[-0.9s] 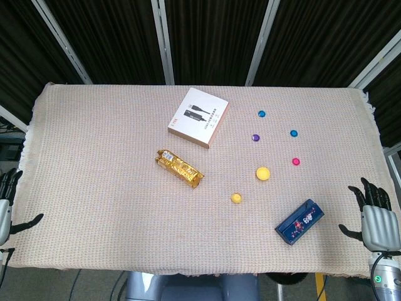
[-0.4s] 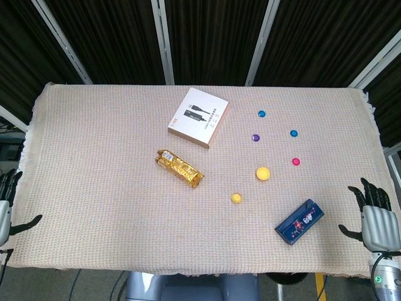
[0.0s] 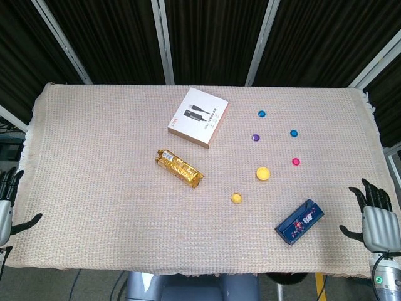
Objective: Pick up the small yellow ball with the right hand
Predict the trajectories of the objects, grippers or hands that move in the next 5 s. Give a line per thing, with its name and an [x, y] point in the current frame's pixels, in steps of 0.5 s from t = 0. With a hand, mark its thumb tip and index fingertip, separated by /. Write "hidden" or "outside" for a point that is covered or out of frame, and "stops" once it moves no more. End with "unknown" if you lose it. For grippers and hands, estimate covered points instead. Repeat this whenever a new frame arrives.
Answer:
left robot hand: [41, 214]/[23, 171] [43, 214]/[26, 171] [44, 212]/[27, 168] [45, 211]/[28, 168] [47, 210]/[31, 166] stops
right robot hand: [340, 226]/[350, 187] [326, 221]/[330, 182] [290, 208]/[292, 174] [266, 204]/[268, 177] [250, 204]/[252, 180] [242, 205]/[244, 185] [238, 206]/[239, 189] [235, 206]/[236, 191] [235, 204]/[236, 193] stops

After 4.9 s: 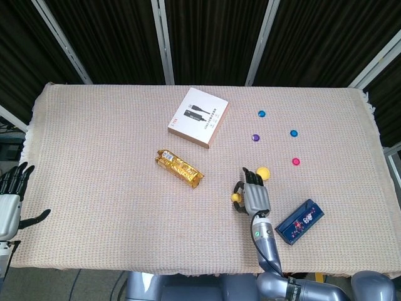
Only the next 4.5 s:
small yellow ball: [236, 198] [240, 192] [250, 182] [256, 175] [256, 174] [258, 174] [261, 174] stops
right robot hand: [235, 203]/[235, 193] [239, 197]/[239, 187] [249, 187]/[250, 177] [255, 180]/[256, 170] [255, 179]/[255, 169] [257, 179]/[258, 169] [259, 179]/[259, 169] [261, 179]/[261, 167] [273, 183]/[274, 155] [307, 202]/[313, 158]

